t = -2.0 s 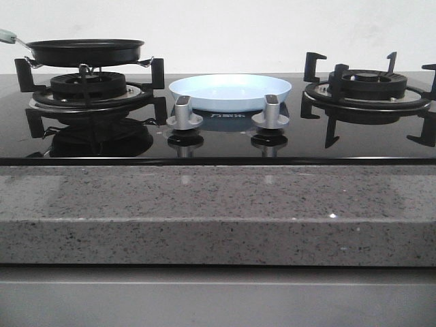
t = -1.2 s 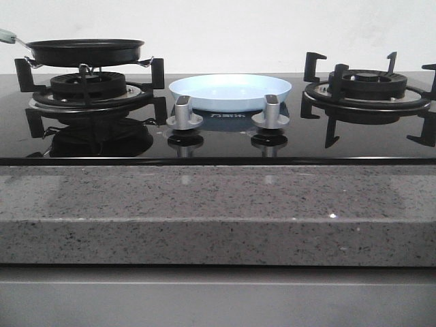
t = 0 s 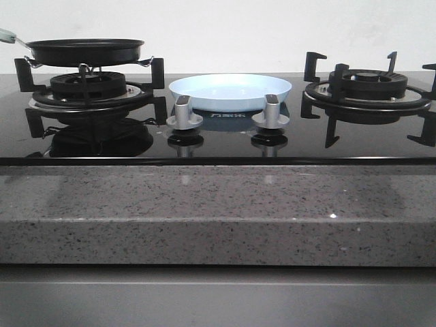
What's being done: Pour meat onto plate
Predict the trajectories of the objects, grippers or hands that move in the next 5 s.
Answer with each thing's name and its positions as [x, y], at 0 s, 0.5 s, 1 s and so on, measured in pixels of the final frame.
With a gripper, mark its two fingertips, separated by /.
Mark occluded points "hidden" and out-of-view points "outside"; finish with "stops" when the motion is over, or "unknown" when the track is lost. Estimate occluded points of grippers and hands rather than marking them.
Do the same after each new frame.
light blue plate: [230, 92] [230, 92] [230, 92] [230, 92] [230, 92] [230, 92] [230, 92] [232, 64] [234, 32] [270, 68] [268, 85]
robot's right gripper: outside outside outside outside/[406, 3] [301, 44]/[331, 47] [274, 74]/[300, 77] [273, 86]/[292, 88] [277, 86]/[278, 86] [290, 17]/[292, 17] [348, 27]/[351, 28] [342, 65]/[344, 66]

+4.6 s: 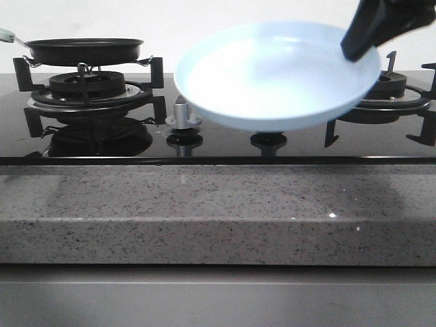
light blue plate: [277, 76] [265, 88] [256, 97] stops
black frying pan: [82, 51] [82, 51] [82, 51] [82, 51] [82, 51] [82, 51] [82, 51] [92, 44] [123, 22] [155, 2] [207, 13]
robot's left gripper: outside outside outside outside outside outside [0, 38]/[10, 15] [7, 19]/[10, 9] outside outside outside
robot's right gripper: [353, 46]/[355, 47] [337, 77]/[339, 78] [332, 82]/[335, 83] stops

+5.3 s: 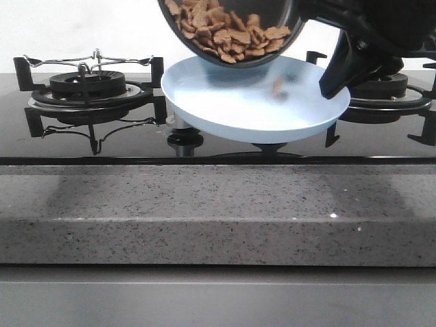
black frying pan: [230, 17] [223, 7] [208, 5] [165, 2] [96, 4] [86, 34] [87, 48] [87, 51] stops
brown meat slices: [224, 32] [247, 97] stops
robot's left gripper: outside outside outside outside outside outside [12, 18]/[16, 5] outside outside outside outside

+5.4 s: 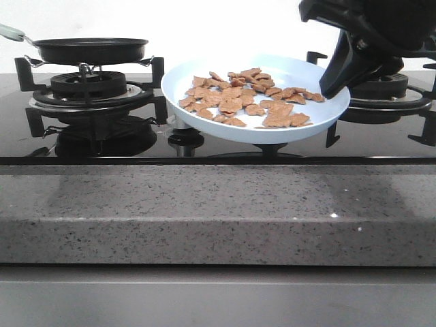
light blue plate: [256, 97] [254, 94] [241, 65] [229, 47] [236, 82] [230, 96] stops
brown meat slices: [247, 98] [245, 95] [233, 66] [225, 48] [232, 83] [226, 95] stops
robot's right gripper: [332, 82]/[335, 83] [332, 82]/[335, 83] [318, 33]/[320, 34] [291, 15]/[292, 15] [289, 68]/[291, 69] [275, 75]/[297, 82] outside/[359, 1] outside outside outside outside

